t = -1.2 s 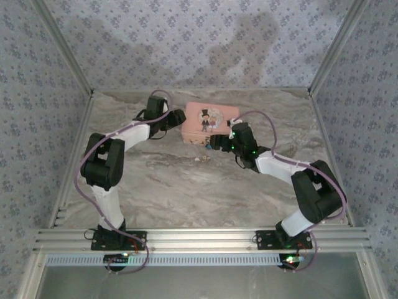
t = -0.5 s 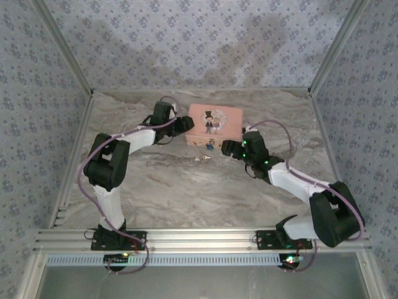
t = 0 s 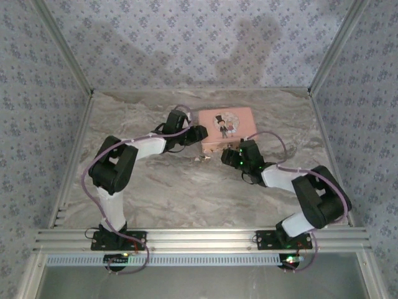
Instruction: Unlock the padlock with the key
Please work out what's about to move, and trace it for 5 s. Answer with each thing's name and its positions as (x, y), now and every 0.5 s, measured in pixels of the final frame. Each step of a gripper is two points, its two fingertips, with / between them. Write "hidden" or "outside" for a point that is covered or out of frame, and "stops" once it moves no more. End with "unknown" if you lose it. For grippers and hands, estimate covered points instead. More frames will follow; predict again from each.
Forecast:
robot's left gripper: (200, 137)/(207, 134) (200, 137)/(207, 134) (200, 137)/(207, 134) (199, 137)/(206, 134) (197, 136)/(204, 133) (195, 138)/(202, 134) (178, 146)/(186, 142) (166, 150)/(174, 146) (151, 156)/(168, 149) (115, 140)/(138, 135) (113, 148)/(134, 146)
robot's right gripper: (225, 155)/(238, 159) (227, 150)/(237, 155) (229, 149)/(235, 151) (231, 149)/(234, 149) (225, 151)/(228, 150) (219, 154)/(222, 153) (222, 172)/(226, 171) (207, 175)/(215, 171) (221, 161)/(243, 155) (266, 153)/(290, 156) (272, 146)/(294, 150)

